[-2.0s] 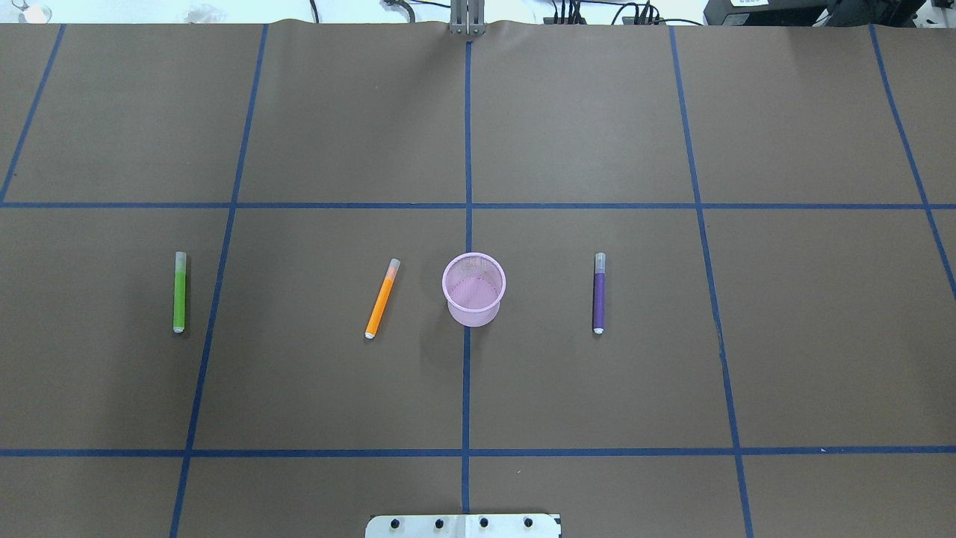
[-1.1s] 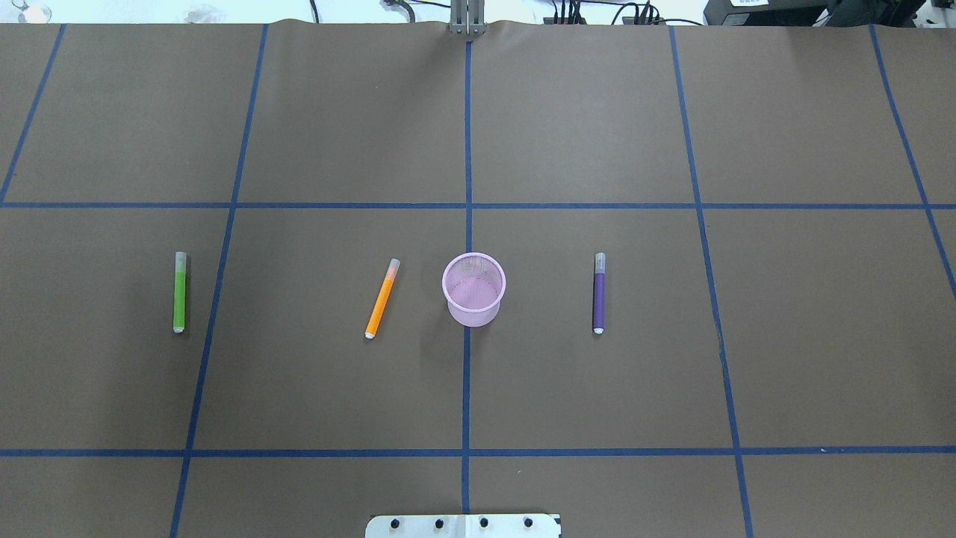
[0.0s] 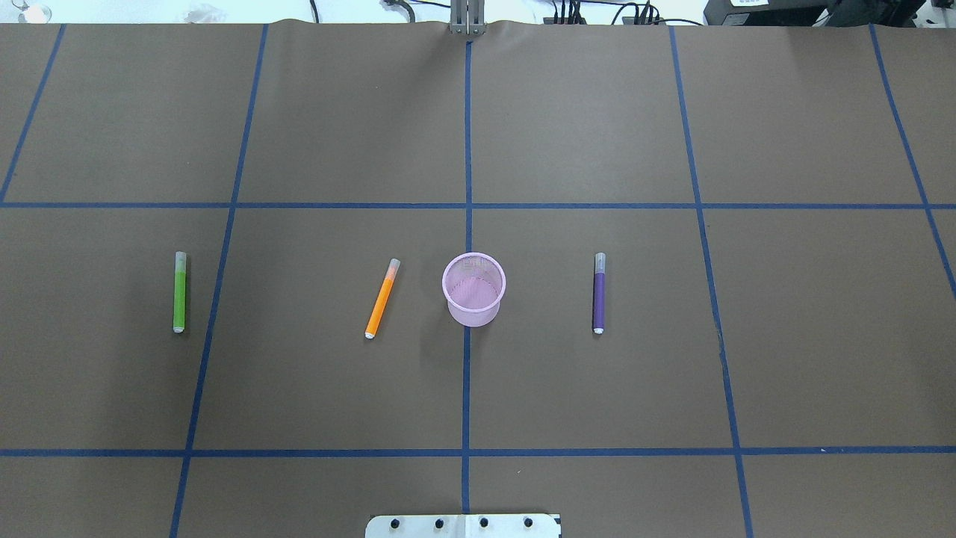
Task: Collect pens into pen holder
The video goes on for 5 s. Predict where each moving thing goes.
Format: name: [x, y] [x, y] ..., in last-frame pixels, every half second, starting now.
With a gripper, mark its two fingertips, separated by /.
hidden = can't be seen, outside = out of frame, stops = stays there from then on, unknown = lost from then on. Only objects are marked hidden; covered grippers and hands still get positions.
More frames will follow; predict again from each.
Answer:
yellow pen: hidden hidden hidden hidden hidden hidden hidden [617, 130] [544, 166] [476, 223] [472, 245]
robot's left gripper: outside outside outside outside outside outside outside outside outside/[2, 141] stops
robot's right gripper: outside outside outside outside outside [943, 95]/[952, 92] [786, 63]/[795, 62] [628, 97]/[638, 96] [513, 154]/[523, 152] [468, 201]/[479, 198] [456, 242]/[470, 239]

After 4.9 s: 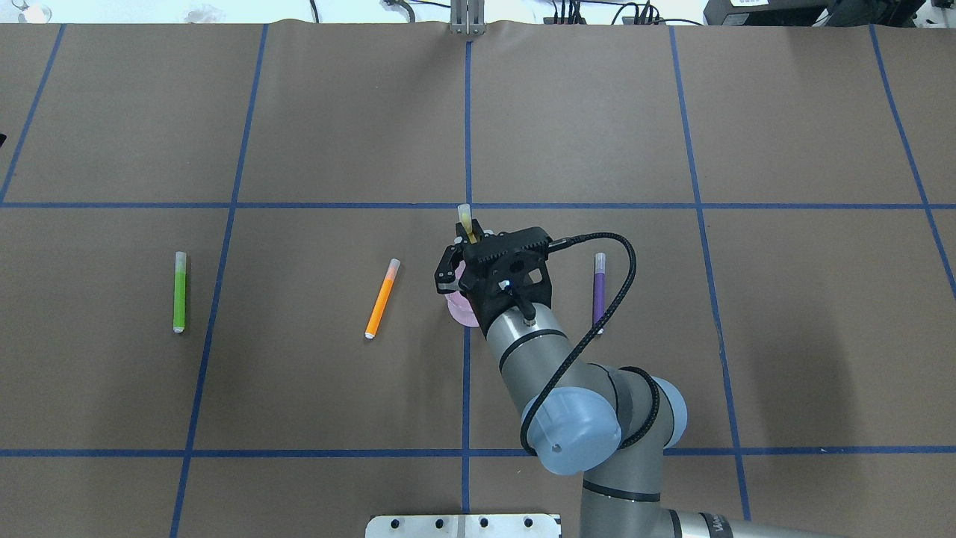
green pen: [179, 291] [179, 291] [179, 291] [179, 291] [179, 291] [179, 292] [175, 293] [175, 290] [231, 228] [343, 232] [432, 238]
yellow pen: [472, 245] hidden [472, 278] stops
robot's left gripper: outside/[5, 143] outside/[5, 143] [18, 152]/[63, 170] [90, 212]/[141, 220] [139, 260]/[190, 262] [161, 277]/[199, 277] [177, 277]/[190, 278] [183, 268]/[192, 269] [239, 205]/[248, 208] [342, 203]/[350, 208] [453, 223]/[461, 230]
robot's right gripper: [458, 238]/[470, 235] [432, 242]/[488, 228] [460, 187]/[519, 177] [552, 127]/[611, 126] [665, 78]/[726, 78] [706, 69]/[766, 67] [707, 69]/[768, 66] [709, 70]/[769, 67] [717, 79]/[777, 76] stops

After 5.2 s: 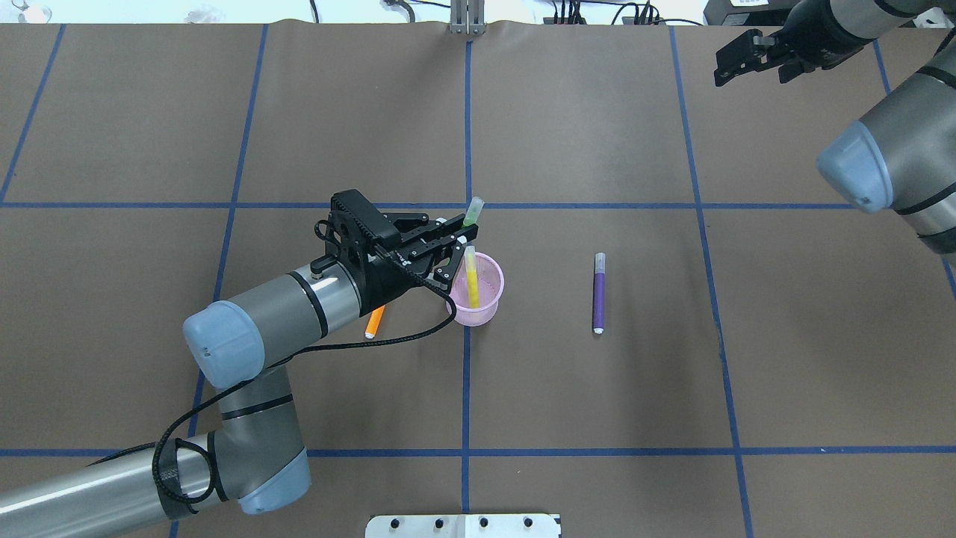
green pen: [462, 241] [468, 248] [476, 278] [472, 278] stops
robot's left gripper: [467, 221]/[475, 228] [474, 221]/[482, 228] [473, 218]/[491, 233] [457, 211]/[502, 250] [406, 206]/[452, 244] [307, 180]/[355, 218] [197, 149]/[249, 178] [173, 148]/[227, 177] stops
robot's right gripper: [719, 80]/[778, 76] [718, 80]/[778, 76] [718, 79]/[778, 76] [718, 79]/[777, 75] [713, 85]/[773, 82] [660, 128]/[720, 130] [609, 202]/[666, 210] [584, 264]/[636, 270] [595, 284]/[628, 287] [591, 287]/[619, 289] [593, 288]/[608, 288]

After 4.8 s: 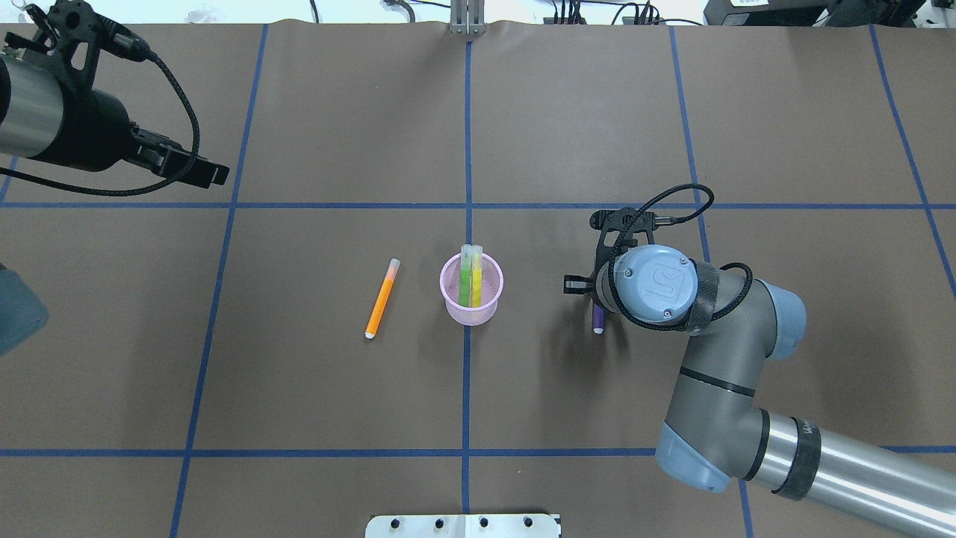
purple pen: [599, 293] [604, 281] [598, 238] [570, 204] [528, 198] [497, 232] hidden hidden [480, 278] stops
robot's left gripper: [170, 147]/[225, 175] [167, 145]/[222, 173] [166, 150]/[222, 177] [168, 153]/[223, 180] [171, 155]/[225, 181] [171, 156]/[225, 182] [171, 156]/[226, 181] [186, 170]/[239, 196] [267, 217]/[322, 234] [338, 237]/[391, 249] [365, 260]/[409, 272]
robot's right gripper: [589, 287]/[612, 289] [599, 283]/[610, 283] [595, 235]/[606, 235] [551, 189]/[563, 190] [500, 209]/[512, 210] [487, 232]/[500, 232] [467, 235]/[500, 236] [456, 214]/[520, 219] [527, 163]/[588, 169] [625, 116]/[688, 117] [692, 101]/[754, 96]

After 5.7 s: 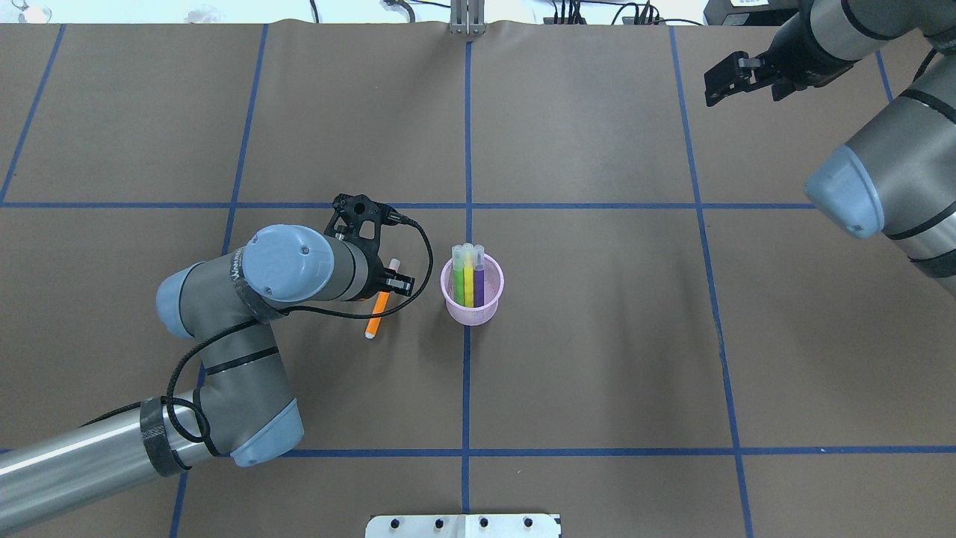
orange pen: [382, 299] [382, 299] [392, 281] [421, 257] [462, 234] [478, 240] [481, 263] [484, 286] [485, 294] stops
robot's left gripper: [377, 274]/[406, 282] [388, 277]/[396, 279] [395, 260]/[403, 263] [434, 223]/[443, 225] [470, 197]/[478, 201] [482, 208]/[490, 212] [482, 213]/[495, 220] [461, 207]/[505, 232] [421, 194]/[465, 218] [297, 155]/[341, 177] [111, 121]/[155, 149]
robot's right gripper: [710, 100]/[771, 94] [710, 100]/[772, 95] [712, 101]/[773, 95] [714, 98]/[776, 92] [716, 96]/[778, 91] [716, 96]/[778, 91] [716, 95]/[778, 90] [723, 90]/[785, 84] [777, 75]/[839, 66] [897, 86]/outside outside

